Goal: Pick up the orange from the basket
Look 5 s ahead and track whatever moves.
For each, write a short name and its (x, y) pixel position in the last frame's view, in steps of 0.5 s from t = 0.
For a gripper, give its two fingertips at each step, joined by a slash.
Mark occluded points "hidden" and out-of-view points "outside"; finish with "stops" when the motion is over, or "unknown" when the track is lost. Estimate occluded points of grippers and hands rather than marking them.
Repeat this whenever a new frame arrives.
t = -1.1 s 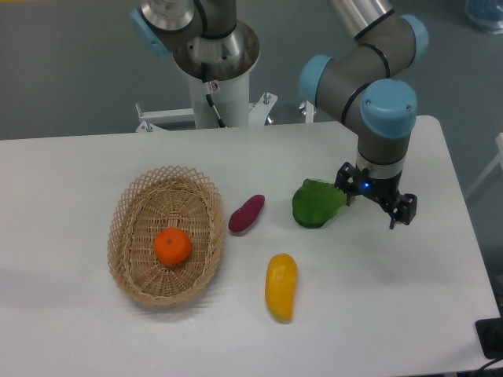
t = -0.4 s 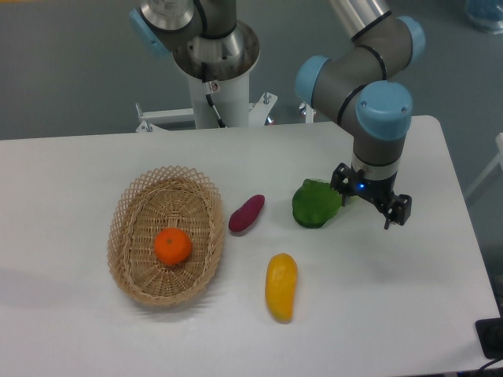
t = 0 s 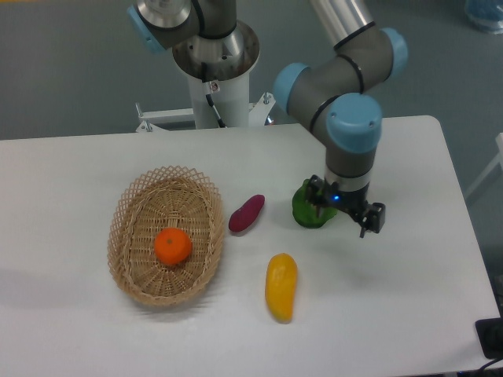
orange: (173, 247) (173, 247) (173, 247) (173, 247) (173, 247) (173, 247) (173, 249) (189, 252) (230, 254) (273, 247) (309, 235)
gripper: (361, 233)/(321, 215) (324, 245)/(281, 232) (263, 258)/(222, 241) (207, 257)/(172, 234) (196, 255)/(163, 232) (188, 258)/(156, 234) (184, 260)/(162, 245) (188, 257)/(171, 246) (243, 264)/(224, 255) (291, 256)/(269, 246) (320, 242)/(300, 232)

